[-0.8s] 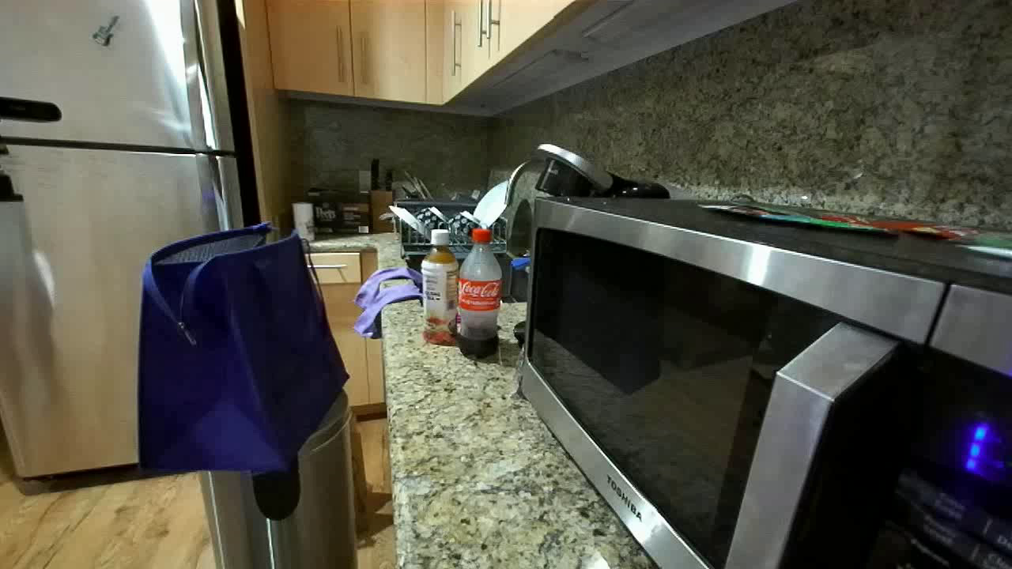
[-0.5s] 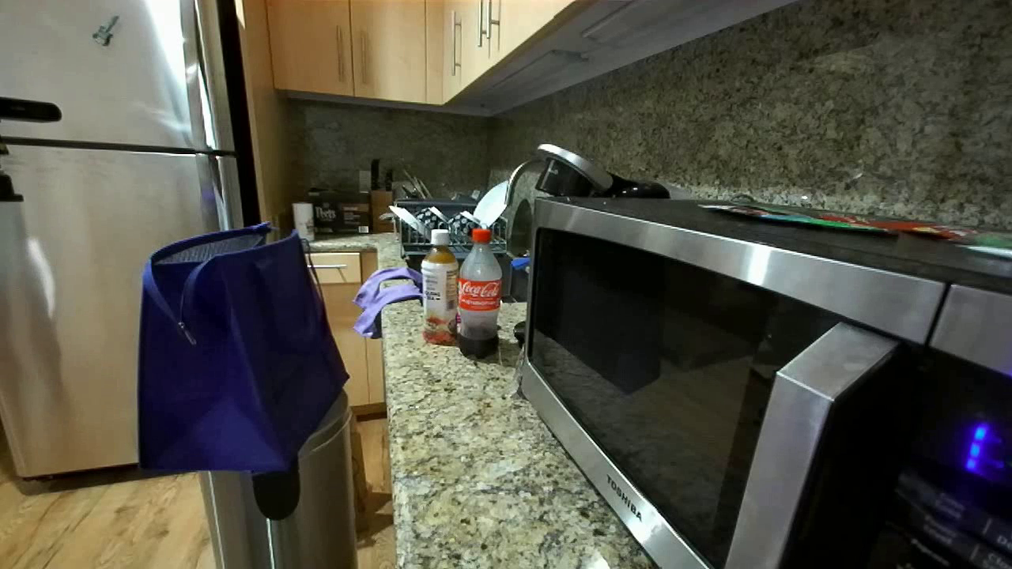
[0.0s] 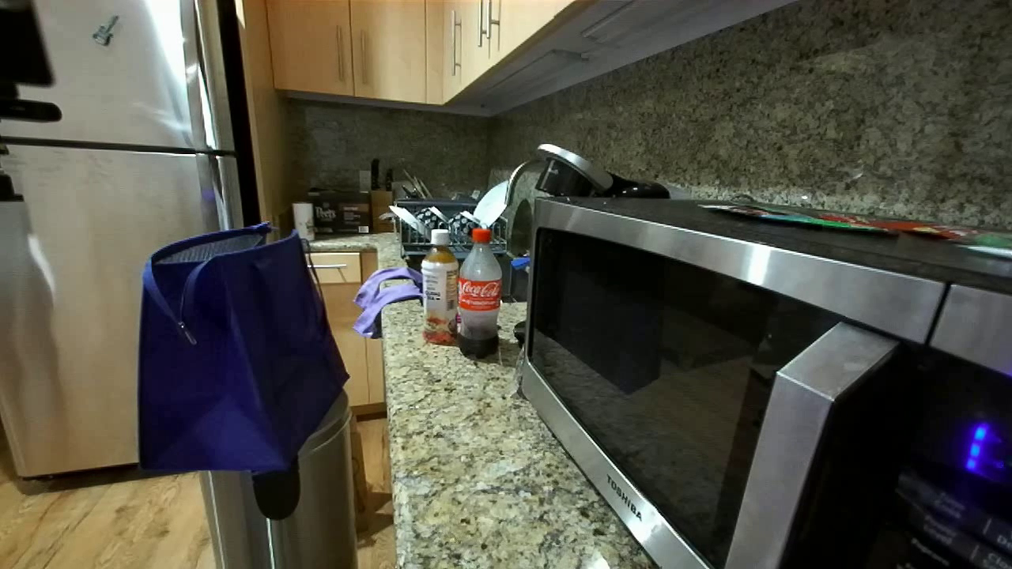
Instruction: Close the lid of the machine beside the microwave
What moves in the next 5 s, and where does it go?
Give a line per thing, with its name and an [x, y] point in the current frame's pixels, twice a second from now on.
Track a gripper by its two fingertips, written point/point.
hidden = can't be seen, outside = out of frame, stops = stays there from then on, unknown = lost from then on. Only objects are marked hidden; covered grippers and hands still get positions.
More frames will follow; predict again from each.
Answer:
gripper: [17, 80]/outside [323, 96]/[240, 114] [396, 123]/[326, 140] [404, 118]/[335, 136] [449, 133]/[395, 153] [494, 113]/[446, 137] [519, 109]/[475, 136] [539, 118]/[498, 148] [543, 128]/[496, 154] [514, 176]/[484, 185] [512, 161]/[476, 171]

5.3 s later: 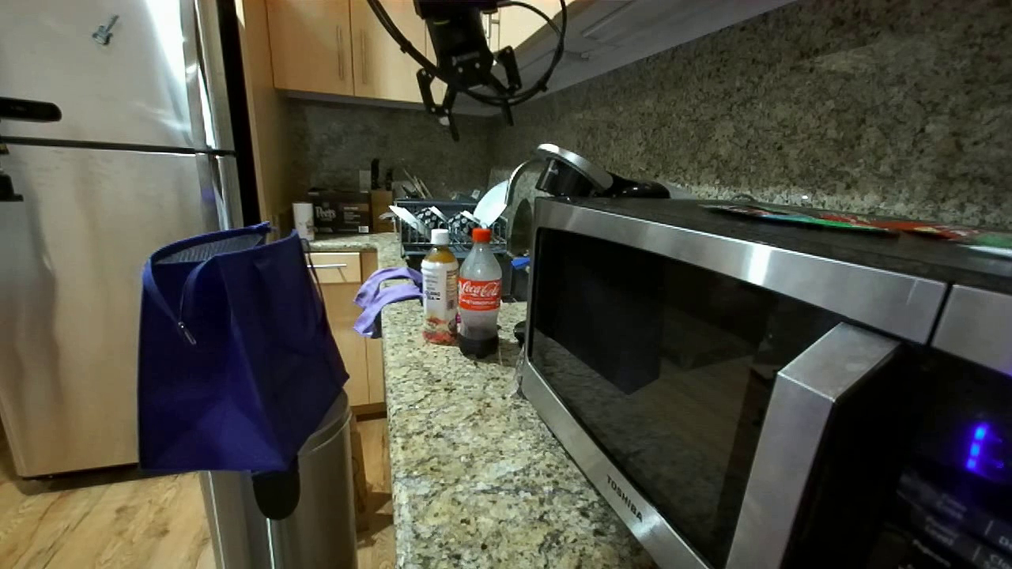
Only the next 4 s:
silver and black machine lid: [572, 169] [572, 169] [572, 169] [572, 169] [569, 177] [565, 186] stops
gripper: [508, 127]/[460, 142] [509, 151]/[458, 165] [522, 143]/[475, 161] [550, 138]/[505, 163] [556, 165]/[509, 187] [525, 185]/[474, 198] [472, 219]/[418, 213] [458, 209]/[401, 196] [444, 126]/[379, 111]

